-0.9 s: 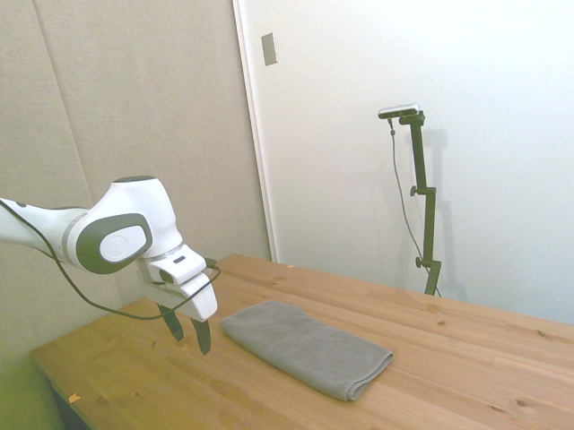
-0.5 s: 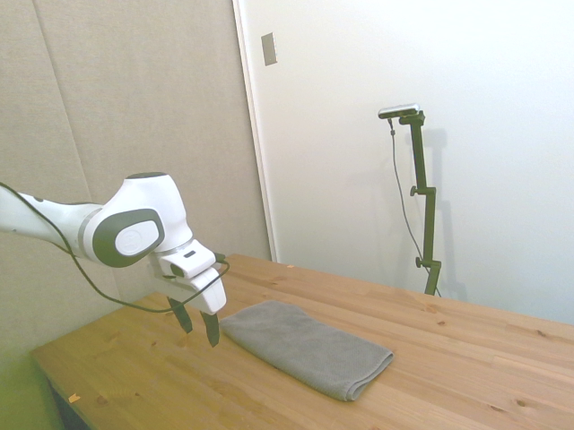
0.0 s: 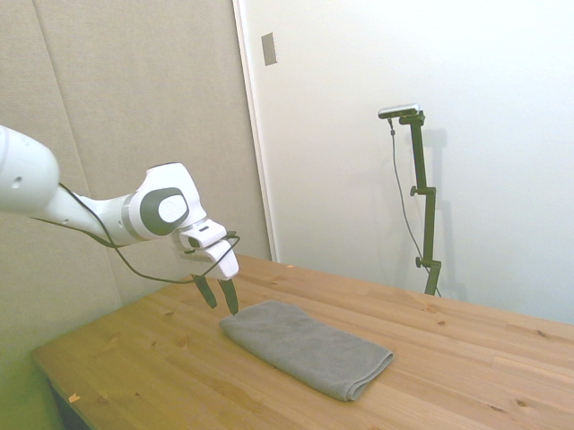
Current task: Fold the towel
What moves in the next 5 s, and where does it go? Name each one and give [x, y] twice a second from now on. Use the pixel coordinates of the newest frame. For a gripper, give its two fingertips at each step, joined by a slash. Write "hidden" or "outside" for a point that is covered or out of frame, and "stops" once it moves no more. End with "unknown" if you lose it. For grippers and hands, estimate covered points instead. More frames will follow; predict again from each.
gray towel: [305, 348] [305, 348] [305, 348] [305, 348] [305, 348] [305, 348] [305, 348] [305, 348] [297, 346] [293, 344] [298, 341]
gripper: [235, 311]/[215, 305] [238, 293]/[226, 296] [245, 296]/[235, 303] [250, 303]/[240, 309] [258, 305]/[247, 312] [259, 308]/[248, 315] [258, 315]/[250, 318] [257, 319]/[253, 320] [240, 321]/[240, 321] [243, 302]/[243, 302] [269, 292]/[269, 292]

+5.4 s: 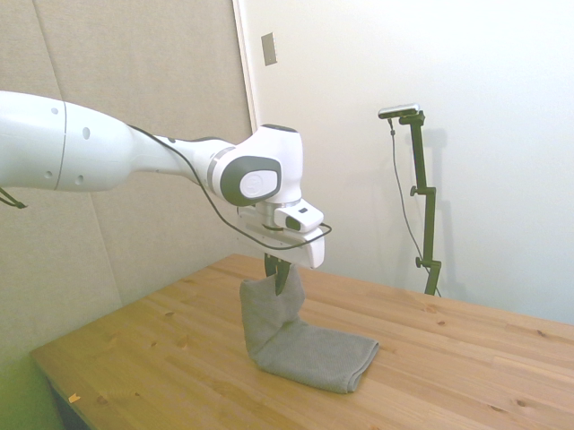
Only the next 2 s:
gray towel: [301, 339] [313, 339] [323, 350] [325, 355] [325, 356]
gripper: [278, 291]/[277, 291] [306, 290]/[306, 290] [335, 328]/[335, 328] [345, 327]/[332, 320] [284, 321]/[258, 307]

